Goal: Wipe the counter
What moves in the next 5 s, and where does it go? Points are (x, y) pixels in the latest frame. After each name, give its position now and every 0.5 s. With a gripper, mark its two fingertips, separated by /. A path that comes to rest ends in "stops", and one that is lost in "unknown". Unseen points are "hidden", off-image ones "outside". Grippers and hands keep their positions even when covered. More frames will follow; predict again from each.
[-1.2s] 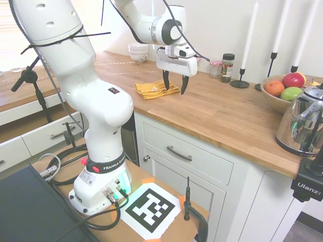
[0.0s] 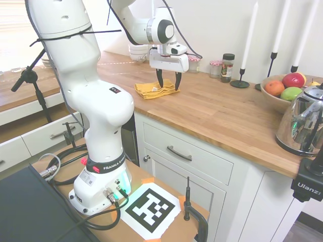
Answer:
folded yellow towel: (157, 89) (157, 89) (157, 89) (157, 89) (158, 89) (157, 89) (158, 89) (162, 90) (167, 91) (180, 93) (192, 96)
gripper: (176, 88)/(163, 85) (167, 83)/(155, 81) (166, 83)/(154, 82) (167, 85)/(155, 83) (169, 87)/(157, 85) (167, 88)/(155, 86) (165, 88)/(156, 86) (165, 88)/(163, 87) (168, 88)/(168, 88) (177, 89)/(176, 89) (195, 92)/(194, 92)

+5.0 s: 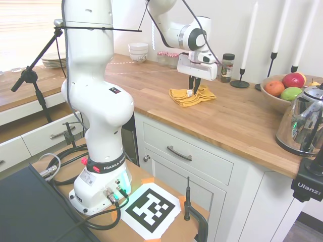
folded yellow towel: (192, 96) (208, 100) (221, 106) (210, 101) (192, 94) (168, 88) (152, 85) stops
gripper: (195, 92)/(194, 92) (210, 98)/(210, 98) (224, 105)/(223, 105) (223, 104)/(222, 104) (195, 92)/(195, 92) (170, 86)/(170, 86) (152, 83)/(152, 83) (151, 82)/(151, 82) (155, 83)/(153, 82) (159, 83)/(152, 82) (161, 83)/(150, 82)

